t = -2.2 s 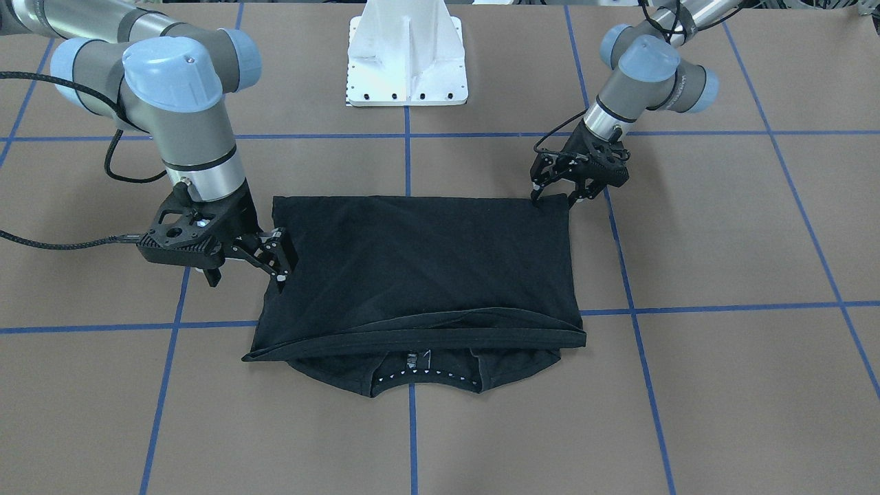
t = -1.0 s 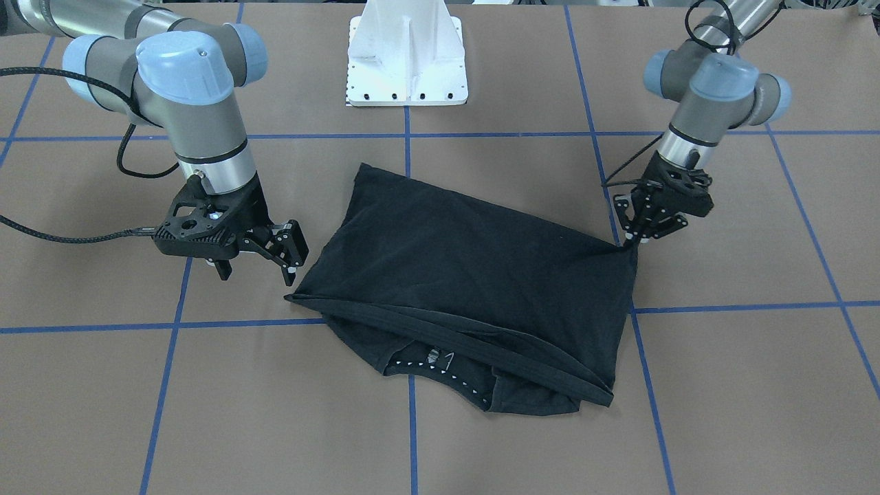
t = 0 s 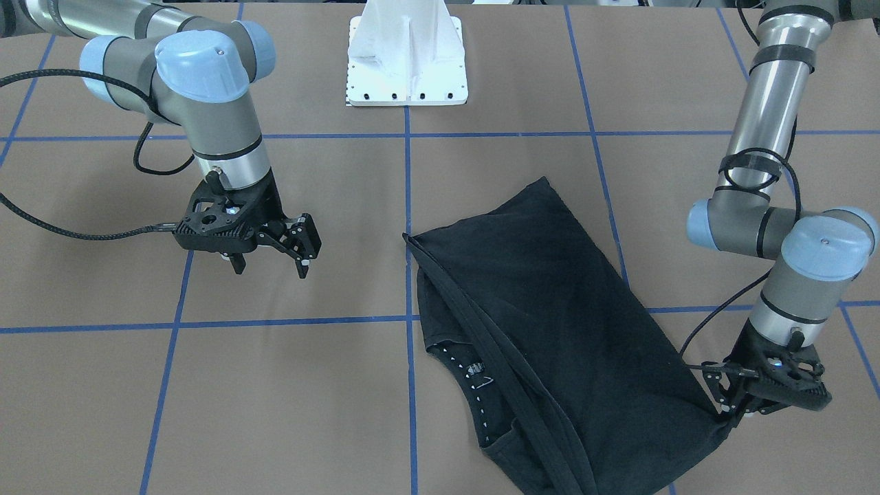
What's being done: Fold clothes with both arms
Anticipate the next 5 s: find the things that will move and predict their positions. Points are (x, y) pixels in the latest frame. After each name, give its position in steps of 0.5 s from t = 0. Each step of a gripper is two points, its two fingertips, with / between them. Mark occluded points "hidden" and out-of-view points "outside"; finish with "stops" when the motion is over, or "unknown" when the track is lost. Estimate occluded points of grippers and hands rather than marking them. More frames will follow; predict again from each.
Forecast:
black t-shirt: (557, 349) (557, 349) (557, 349) (557, 349) (557, 349) (557, 349) (557, 349) (557, 349) (557, 349) (549, 337) (534, 315)
robot's left gripper: (728, 422)/(726, 421) (798, 439)/(743, 420) (814, 430)/(747, 407) (813, 421)/(748, 400) stops
robot's right gripper: (303, 275)/(245, 271) (325, 267)/(268, 264) (407, 278)/(355, 273) (447, 279)/(402, 272) (449, 270)/(409, 264) (440, 273)/(411, 268) (438, 275)/(412, 270) (432, 275)/(419, 272) (429, 272)/(426, 272) (436, 260)/(433, 259) (431, 190)/(429, 190)

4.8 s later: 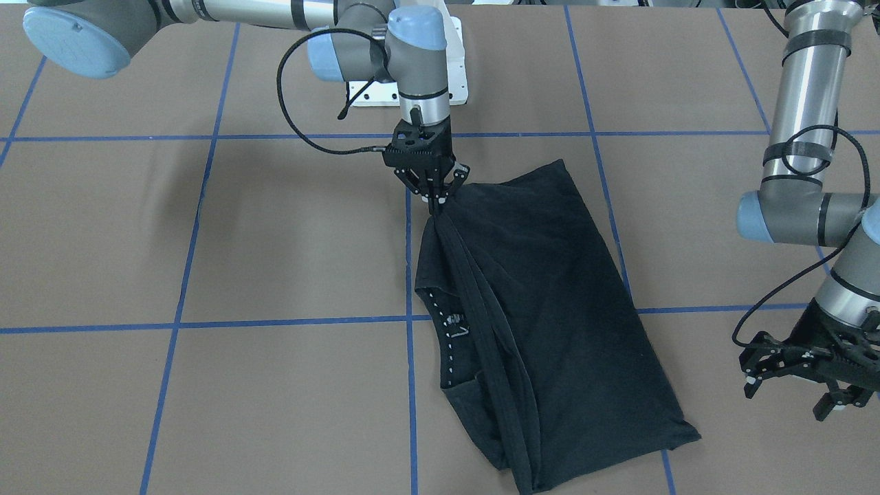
black t-shirt: (542, 325) (518, 294) (509, 282) stops
robot's right gripper: (437, 214)/(434, 214) (423, 166)/(421, 166) (425, 166)/(413, 165) (421, 185)/(375, 185) (438, 243)/(386, 241) (448, 275)/(398, 272) (471, 276)/(430, 273) (479, 280)/(442, 278) (478, 277)/(458, 276) (469, 276)/(468, 276) (471, 279)/(457, 278)

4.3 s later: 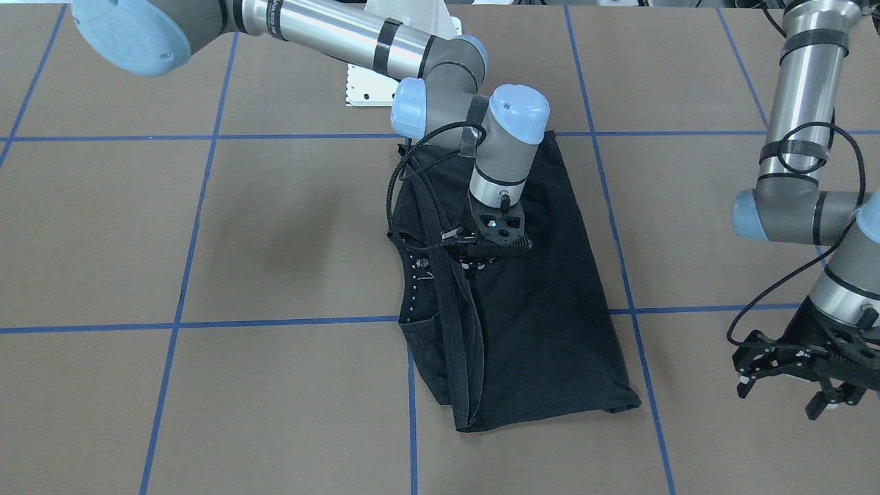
robot's right gripper: (469, 276)/(469, 276) (471, 278)/(462, 277) (469, 280)/(456, 279) (465, 277)/(465, 277) (448, 280)/(448, 280) (416, 278)/(411, 278) (435, 280)/(392, 278) (464, 233)/(416, 227) (457, 215)/(414, 207) (439, 221)/(398, 213) (419, 221)/(378, 213)

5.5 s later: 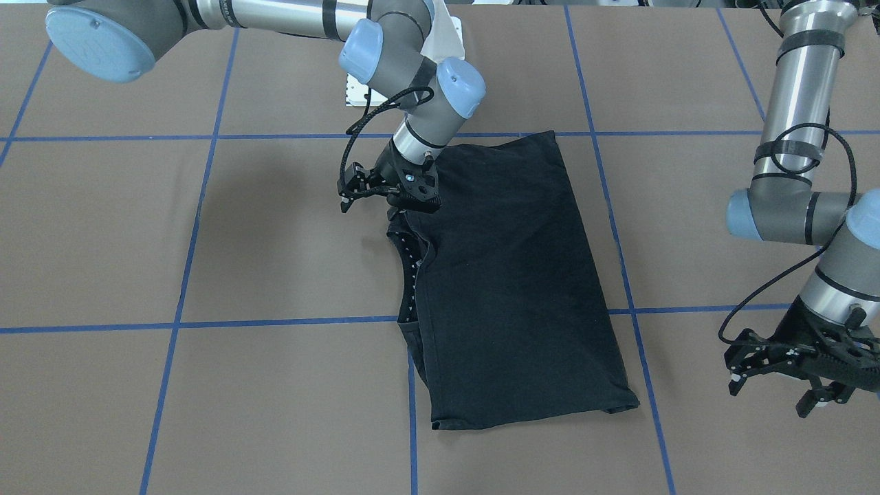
robot's left gripper: (796, 413)/(733, 392) (760, 400)/(701, 386) (637, 313)/(594, 305) (583, 230)/(548, 223) (559, 182)/(529, 178) (553, 168)/(525, 165) (565, 148)/(536, 144) (561, 137)/(530, 134) (556, 139)/(528, 138) (553, 143)/(529, 142) (540, 145)/(535, 145)
robot's right gripper: (387, 217)/(345, 210) (412, 180)/(362, 173) (424, 160)/(373, 151) (427, 154)/(379, 151) (410, 163)/(364, 162) (398, 175)/(352, 174) stops

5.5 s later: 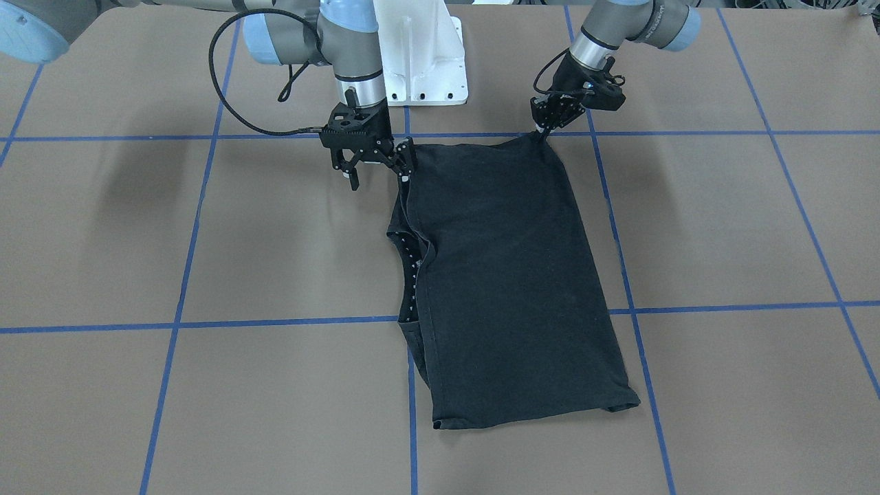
black t-shirt: (506, 285) (506, 285) (506, 285) (506, 285) (506, 285) (486, 267) (462, 246) (447, 237) (447, 251) (449, 273) (451, 286)
robot's left gripper: (537, 143)/(535, 143) (536, 143)/(535, 142) (536, 142)/(535, 142) (535, 142)/(534, 142) (534, 141)/(532, 141) (521, 121)/(519, 121) (506, 93)/(505, 93) (487, 100)/(486, 100) (495, 149)/(493, 149) (529, 219)/(527, 219) (538, 285)/(536, 285)
robot's right gripper: (401, 192)/(358, 190) (417, 209)/(382, 205) (420, 207)/(392, 205) (418, 206)/(396, 204) (409, 204)/(407, 204) (389, 183)/(387, 183) (367, 146)/(365, 146) (365, 155)/(363, 155) (363, 184)/(361, 184) (373, 222)/(370, 222) (381, 257)/(379, 257)

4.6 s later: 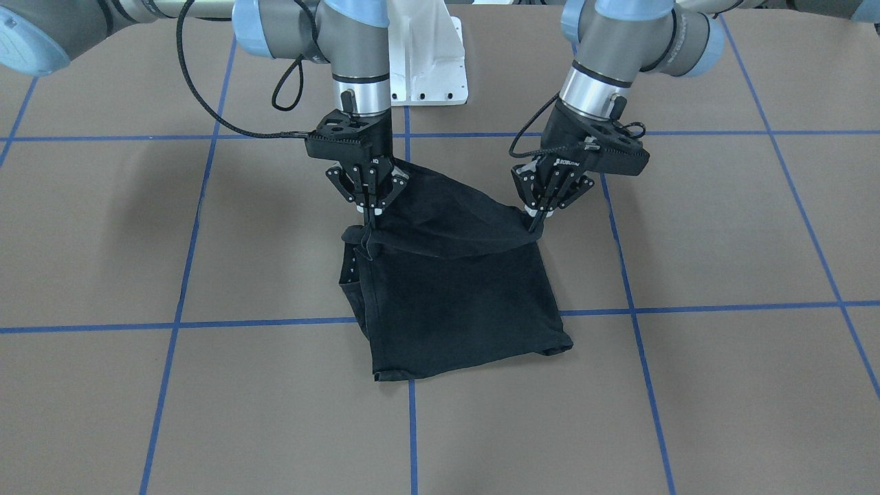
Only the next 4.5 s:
black t-shirt: (450, 276) (452, 288) (454, 299) (455, 301) stops
robot's left gripper: (530, 229)/(529, 229) (540, 290)/(539, 291) (557, 320)/(555, 320) (560, 338)/(558, 339) (563, 346)/(560, 347) (602, 347)/(557, 344) (633, 342)/(577, 333) (638, 325)/(583, 315) (640, 321)/(585, 310) (641, 315)/(586, 305)
robot's right gripper: (374, 227)/(371, 227) (381, 262)/(379, 261) (386, 294)/(384, 293) (390, 310)/(387, 310) (394, 315)/(383, 312) (444, 305)/(395, 292) (489, 261)/(438, 248) (451, 281)/(437, 277) (413, 340)/(413, 340) (394, 394)/(394, 394)

